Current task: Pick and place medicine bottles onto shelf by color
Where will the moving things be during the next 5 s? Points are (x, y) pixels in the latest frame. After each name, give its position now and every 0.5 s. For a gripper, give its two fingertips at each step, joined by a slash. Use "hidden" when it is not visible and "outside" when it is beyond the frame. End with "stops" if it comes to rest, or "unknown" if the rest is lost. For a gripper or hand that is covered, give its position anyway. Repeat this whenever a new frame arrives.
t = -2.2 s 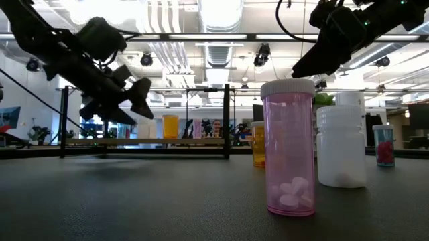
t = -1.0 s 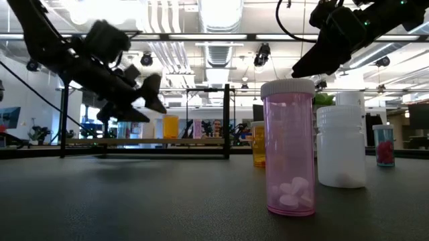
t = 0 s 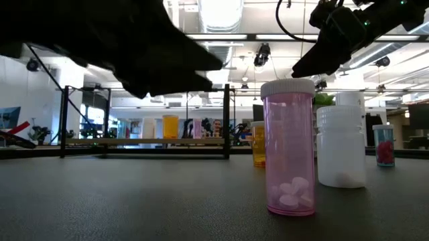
large pink pill bottle: (289, 147) (289, 147) (289, 147) (289, 147) (289, 147) (289, 147) (289, 147) (288, 146) (263, 86) (235, 98) (206, 110)
left gripper: (223, 65)/(212, 86) (246, 65)/(231, 82) (270, 65)/(250, 78) (298, 63)/(268, 82) (316, 63)/(281, 95) (316, 68)/(286, 102) (312, 91)/(288, 110) (310, 93)/(295, 105) (278, 48)/(265, 59) (246, 72)/(233, 79) (213, 97)/(201, 99)

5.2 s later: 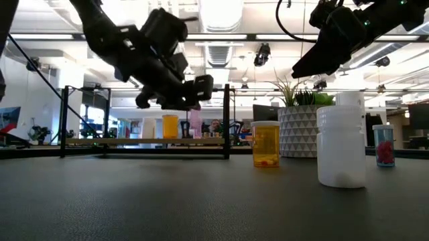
large pink pill bottle: (195, 115) (190, 123) (192, 123) (195, 122) (197, 127) stops
left gripper: (200, 106)/(188, 107) (195, 114)/(183, 115) (198, 115)/(186, 116) (200, 114)/(188, 114) (203, 119)/(191, 119) (203, 119)/(188, 120) (203, 112)/(184, 114) (208, 91)/(189, 93) (231, 80)/(211, 84) (265, 92)/(244, 99) (315, 93)/(283, 103)

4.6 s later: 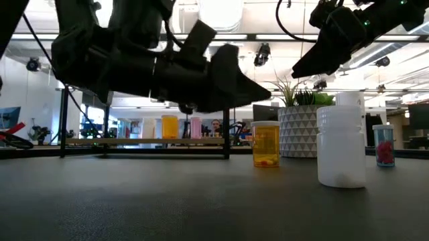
white pill bottle: (341, 147) (341, 147) (341, 147) (341, 147) (343, 147) (301, 114) (186, 102) (148, 106) (147, 119) (146, 124) (145, 126)
left gripper: (271, 94)/(251, 102) (326, 93)/(292, 103) (381, 92)/(332, 105) (392, 118)/(344, 125) (382, 118)/(349, 124) (331, 89)/(304, 98) (198, 92)/(179, 96) (154, 100)/(137, 101) (154, 115)/(137, 116) (154, 119)/(136, 120) (153, 115)/(134, 115)

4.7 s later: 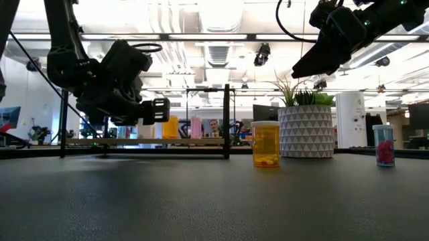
orange pill bottle: (265, 144) (265, 144) (265, 144) (265, 144) (265, 144) (265, 144) (251, 137) (226, 125) (202, 113) (184, 113) (172, 120)
left gripper: (153, 120)/(136, 121) (153, 111)/(133, 111) (162, 101)/(139, 102) (203, 93)/(183, 96) (238, 103)/(218, 106) (273, 117)/(251, 121) (270, 117)/(249, 120) (242, 106)/(223, 110) (215, 95)/(197, 99) (195, 97)/(177, 101) (180, 107)/(162, 110)

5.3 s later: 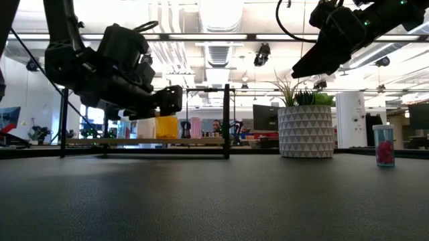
left gripper: (171, 113)/(153, 115) (172, 113)/(153, 116) (176, 108)/(156, 112) (189, 77)/(174, 86) (196, 55)/(187, 72) (201, 37)/(198, 61) (199, 34)/(196, 59) (197, 32)/(195, 58) (196, 32)/(195, 58) stops
right gripper: (292, 76)/(293, 68) (292, 76)/(293, 68) (292, 76)/(293, 68) (292, 76)/(293, 68) (291, 75)/(292, 68) (299, 76)/(296, 68) (342, 84)/(318, 73) (367, 89)/(332, 76) outside outside outside

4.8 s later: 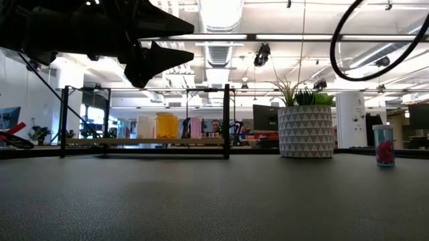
slim pink pill bottle: hidden hidden hidden hidden hidden (307, 71) (242, 59) (224, 58) (225, 67) (227, 75) (218, 79)
left gripper: (194, 29)/(194, 56) (193, 32)/(193, 59) (193, 33)/(193, 60) (193, 33)/(193, 60) (182, 21)/(194, 52) (202, 34)/(211, 57) (224, 37)/(223, 52) (230, 60)/(221, 67) (230, 60)/(221, 67) (229, 61)/(222, 66) (220, 63)/(212, 67)
right gripper: outside outside outside outside outside (322, 56)/(313, 48) (258, 55)/(250, 44) (239, 50)/(233, 41) (247, 48)/(239, 45) (254, 45)/(244, 49) (277, 53)/(268, 59)

